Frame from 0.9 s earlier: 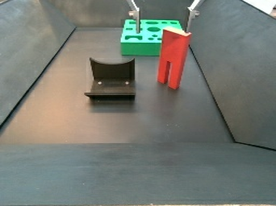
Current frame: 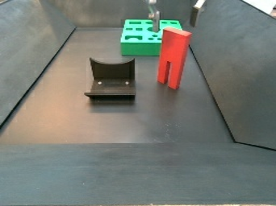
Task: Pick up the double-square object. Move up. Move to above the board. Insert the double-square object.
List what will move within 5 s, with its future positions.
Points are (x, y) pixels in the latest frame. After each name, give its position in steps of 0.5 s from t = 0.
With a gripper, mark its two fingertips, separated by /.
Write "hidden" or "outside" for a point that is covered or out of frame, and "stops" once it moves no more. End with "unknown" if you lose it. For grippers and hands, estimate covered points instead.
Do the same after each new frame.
red double-square object: (173, 57) (174, 57) (174, 57) (174, 57) (172, 52) (166, 33) (159, 16) (152, 5) hidden hidden hidden
gripper: (158, 32)/(190, 27) (158, 50)/(186, 43) (168, 52)/(180, 49) (168, 53)/(180, 50) (166, 48)/(178, 46) (168, 29)/(181, 27) outside outside outside outside outside

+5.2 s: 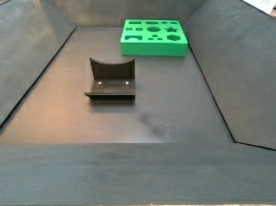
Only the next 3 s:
red double-square object: hidden hidden (145, 0) (142, 2) (141, 3) (138, 5) (135, 7)

